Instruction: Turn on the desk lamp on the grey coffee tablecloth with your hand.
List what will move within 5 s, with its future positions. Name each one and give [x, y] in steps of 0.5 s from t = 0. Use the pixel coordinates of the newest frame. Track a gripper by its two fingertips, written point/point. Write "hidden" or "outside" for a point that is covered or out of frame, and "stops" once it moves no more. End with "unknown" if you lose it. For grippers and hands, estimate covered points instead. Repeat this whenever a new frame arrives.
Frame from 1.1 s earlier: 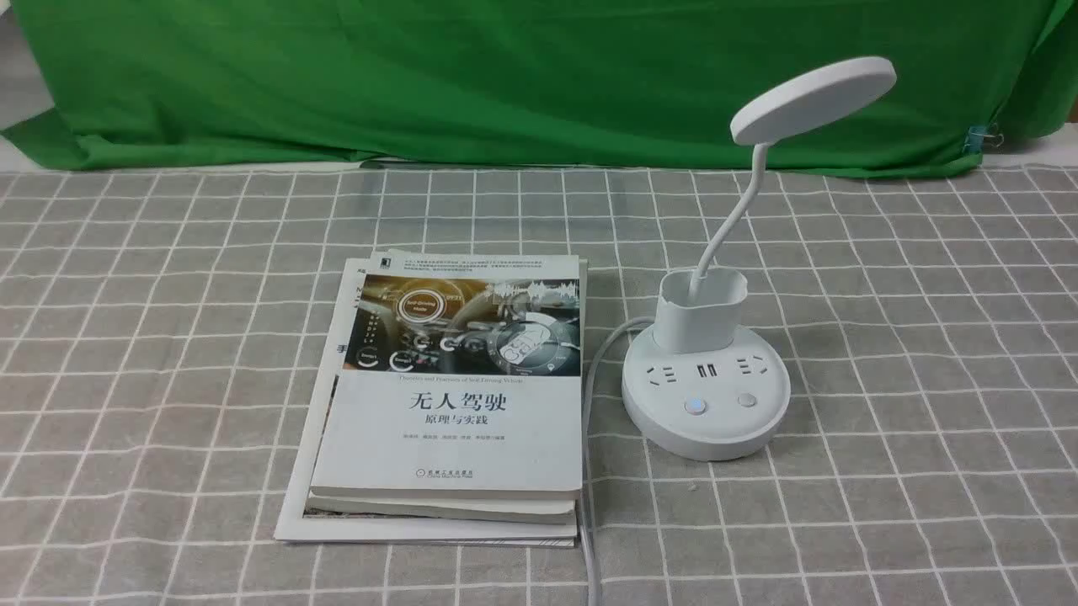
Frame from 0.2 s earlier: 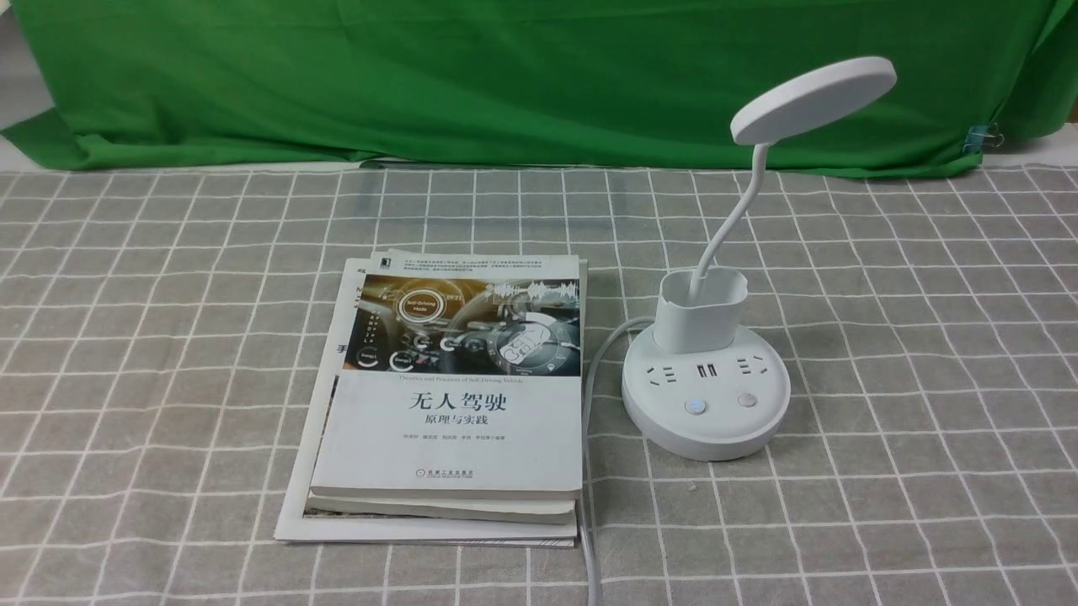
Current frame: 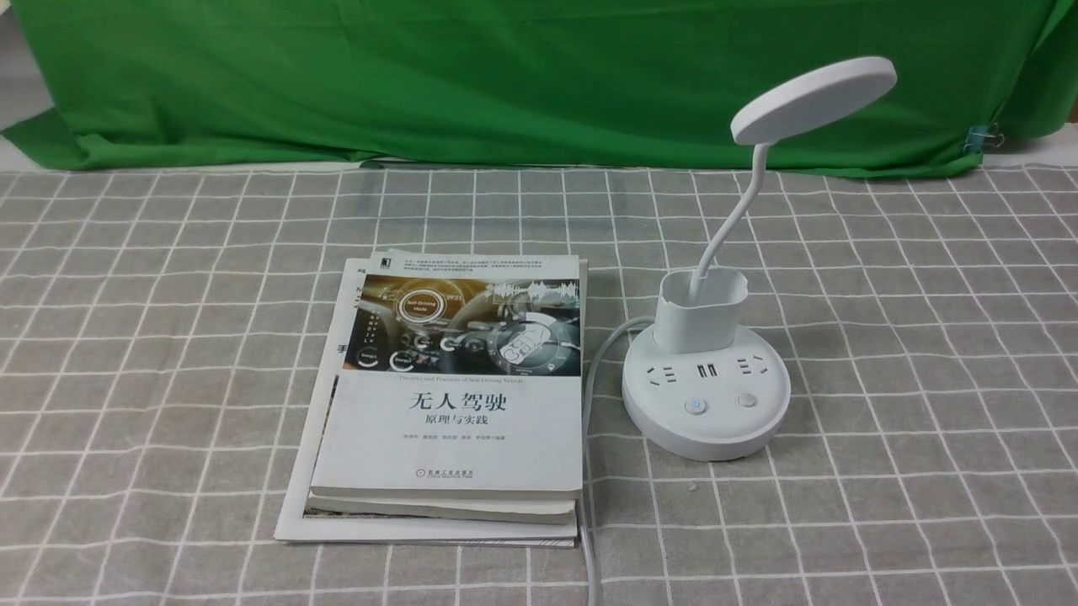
robot's right gripper: outside outside outside [809, 428]/[812, 426] [760, 380]/[763, 379] [747, 386]/[750, 385] [751, 349]/[754, 348] [835, 376]/[839, 374] [1000, 509]/[1006, 507] [1060, 495]/[1071, 490] outside

